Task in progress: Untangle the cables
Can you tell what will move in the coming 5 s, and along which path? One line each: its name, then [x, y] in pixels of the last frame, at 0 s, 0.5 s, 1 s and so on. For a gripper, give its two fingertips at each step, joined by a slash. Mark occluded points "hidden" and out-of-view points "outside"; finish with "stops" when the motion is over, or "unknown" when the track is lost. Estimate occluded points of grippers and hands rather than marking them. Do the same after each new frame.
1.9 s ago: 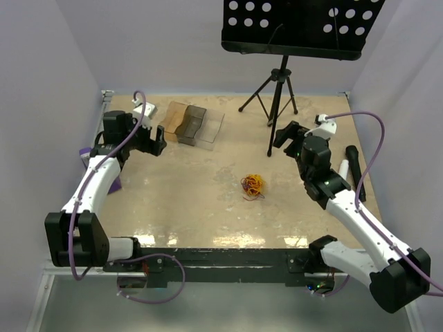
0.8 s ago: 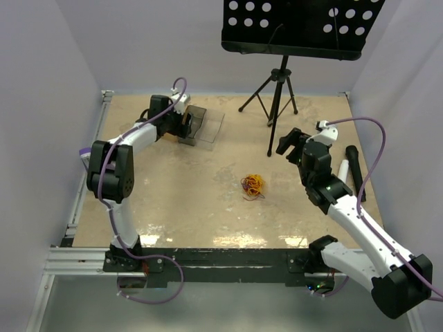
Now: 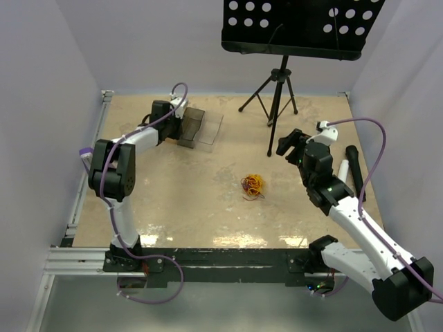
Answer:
three-compartment plastic tray: [191, 127] [196, 145] [200, 157] [203, 160] [204, 161] [209, 161] [212, 162] [212, 162] [213, 162] [217, 165] [219, 165]
yellow cable: [253, 185] [253, 185] [253, 185] [250, 190] [234, 205] [226, 213] [227, 210] stops
red cable: [252, 187] [252, 187] [252, 187] [249, 191] [233, 206] [227, 215] [227, 212] stops
purple cable: [251, 187] [251, 187] [251, 187] [248, 191] [233, 205] [226, 214] [226, 211] stops
robot's left gripper: [177, 131]/[182, 133] [178, 149]/[181, 150] [185, 165]/[192, 167] [181, 147]/[195, 152] [149, 153]/[164, 158] [161, 162]/[174, 171] [156, 153]/[174, 164] [162, 152]/[179, 164] [166, 154]/[183, 167] [178, 156]/[192, 173] [191, 172]/[199, 193]
robot's right gripper: [280, 139]/[298, 146] [268, 155]/[286, 161] [252, 172]/[270, 179] [247, 175]/[264, 181] [223, 197]/[239, 201] [217, 199]/[234, 204] [232, 170]/[251, 177] [238, 163]/[255, 168] [243, 170]/[256, 174] [250, 175]/[263, 180] [222, 199]/[239, 202]

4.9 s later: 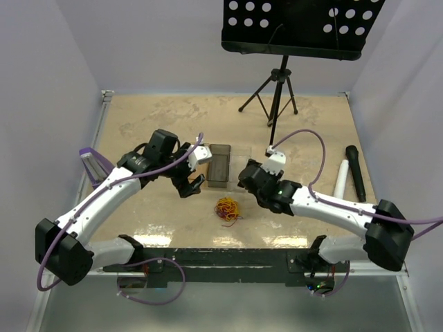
yellow cable: [227, 208] [227, 208] [227, 208] [227, 208] [227, 207] [220, 213] [203, 226] [207, 209] [207, 199] [199, 201] [190, 205]
red cable: [227, 211] [227, 211] [227, 211] [227, 210] [227, 209] [220, 214] [203, 224] [208, 208] [207, 200] [200, 201] [190, 204]
purple cable: [226, 210] [226, 210] [226, 210] [226, 210] [225, 209] [218, 214] [201, 224] [208, 209] hidden hidden hidden
robot's left gripper: [191, 169]/[200, 191] [192, 172]/[199, 194] [191, 175]/[199, 196] [191, 174]/[199, 196] [191, 174]/[199, 195] [191, 174]/[199, 195] [197, 169]/[203, 193] [207, 186]/[204, 213] [217, 186]/[212, 208] [218, 193]/[215, 203] [216, 197]/[216, 197]
robot's right gripper: [243, 177]/[260, 182] [216, 241]/[231, 241] [219, 235]/[232, 238] [224, 222]/[234, 226] [228, 221]/[231, 222] [226, 231]/[226, 231] [208, 210]/[208, 210] [212, 192]/[212, 192] [203, 186]/[203, 186] [197, 180]/[197, 180] [198, 172]/[198, 172]

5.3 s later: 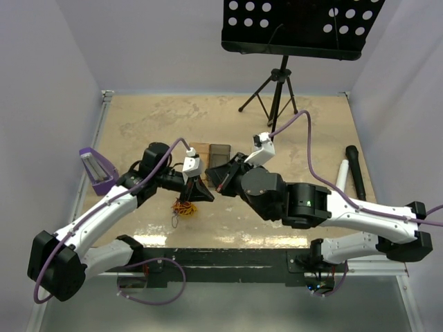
yellow cable: [184, 207] [194, 199] [194, 197] [192, 198] [184, 193] [195, 210] [188, 209] [187, 211] [185, 212] [197, 215] [215, 215]
red cable: [185, 206] [194, 199] [194, 196] [191, 196] [184, 190] [193, 202] [185, 199] [184, 199] [182, 199] [201, 195] [222, 187]
purple cable: [181, 210] [194, 202] [194, 199] [192, 198] [184, 193] [195, 209] [188, 208] [187, 209] [185, 211] [198, 216] [217, 216]
robot's left gripper: [214, 198]/[214, 198] [212, 181]/[212, 181] [211, 176]/[211, 176] [210, 176]/[210, 176] [209, 169]/[209, 169] [206, 161]/[206, 161] [205, 148]/[205, 148] [205, 150]/[205, 150] [204, 152]/[204, 152] [185, 123]/[201, 150] [197, 168]/[203, 194]
robot's right gripper: [207, 170]/[207, 170] [216, 200]/[230, 201] [190, 208]/[207, 202] [176, 199]/[197, 195] [172, 195]/[185, 196] [209, 209]/[222, 210] [199, 206]/[218, 203] [177, 188]/[196, 179] [174, 183]/[174, 183] [193, 176]/[193, 176] [205, 173]/[205, 173]

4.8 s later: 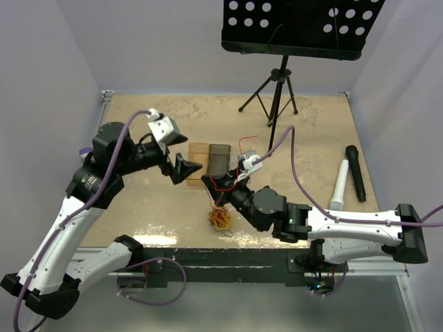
yellow cable: [220, 219] [205, 208] [201, 208] [204, 198] [198, 200] [195, 195] [197, 193] [203, 202] [208, 210] stops
red cable: [223, 192] [219, 176] [220, 170] [223, 152] [236, 128] [277, 106] [304, 111] [278, 148] [243, 185] [234, 195] [238, 198]
purple cable: [221, 221] [206, 206] [206, 207] [208, 197] [201, 198] [200, 196] [203, 196] [209, 205] [213, 212] stops
robot's left gripper: [188, 139]/[202, 165] [200, 185]/[203, 211] [207, 178]/[211, 191] [206, 182]/[210, 194] [203, 187]/[207, 197] [204, 186]/[207, 197] [205, 185]/[208, 195] [205, 183]/[209, 194] [202, 178]/[205, 189] [203, 178]/[206, 191] [213, 189]/[215, 204]
robot's right gripper: [203, 176]/[203, 176] [201, 160]/[201, 160] [193, 149]/[193, 149] [191, 132]/[191, 132] [210, 93]/[210, 93] [283, 54]/[283, 54] [382, 35]/[382, 35] [337, 67]/[337, 67] [249, 163]/[249, 163] [251, 196]/[251, 196] [269, 187]/[269, 187]

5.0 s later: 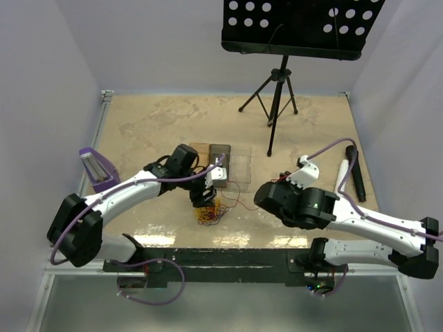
yellow cable: [208, 210] [206, 211] [199, 212] [202, 210] [204, 198] stops
red cable: [239, 199] [253, 193] [274, 182] [298, 176] [288, 172] [261, 176] [245, 183] [229, 188] [217, 185] stops
purple cable: [213, 213] [213, 212] [208, 213] [213, 210] [215, 197] stops
robot's left gripper: [214, 190]/[215, 205] [214, 201]/[214, 201] [196, 200]/[196, 200] [175, 188]/[175, 188] [167, 183]/[167, 183] [177, 179]/[177, 179] [178, 184]/[178, 184] [178, 188]/[178, 188] [176, 196]/[176, 196] stops
robot's right gripper: [271, 186]/[271, 186] [298, 173]/[298, 173] [328, 157]/[328, 157] [391, 142]/[391, 142] [358, 148]/[359, 149] [300, 153]/[305, 155] [255, 186]/[257, 186] [243, 190]/[257, 196] [213, 169]/[228, 174] [207, 164]/[219, 168] [209, 164]/[217, 167]

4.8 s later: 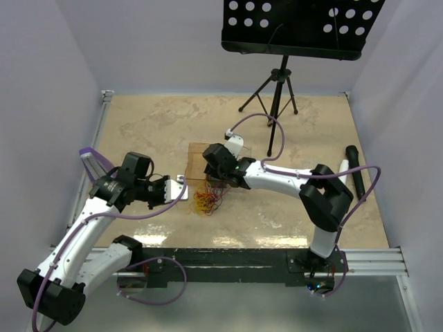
yellow cable: [204, 199] [204, 199] [204, 199] [203, 199] [210, 188] [216, 184] [224, 181] [237, 188] [227, 194] [211, 196] [205, 199]
red cable: [217, 182] [217, 182] [217, 181] [219, 176] [229, 161] [250, 151] [263, 149] [256, 158] [238, 162] [223, 162] [212, 165]
purple cable: [213, 197] [213, 197] [213, 197] [213, 196] [217, 180] [230, 170] [242, 167] [248, 174] [234, 180] [218, 182] [209, 185]
robot's left gripper: [175, 199]/[175, 199] [175, 198]/[175, 198] [175, 198]/[175, 198] [175, 201]/[175, 201] [173, 203]/[173, 203] [161, 213]/[161, 213] [154, 212]/[154, 212] [162, 177]/[163, 197] [182, 169]/[187, 197] [199, 170]/[199, 200] [201, 166]/[202, 190]
robot's right gripper: [209, 167]/[218, 169] [210, 163]/[217, 166] [213, 167]/[213, 167] [215, 160]/[215, 160] [229, 145]/[229, 145] [250, 131]/[250, 131] [273, 127]/[273, 127] [253, 137]/[253, 137] [234, 139]/[234, 139] [213, 143]/[213, 143] [201, 145]/[201, 145]

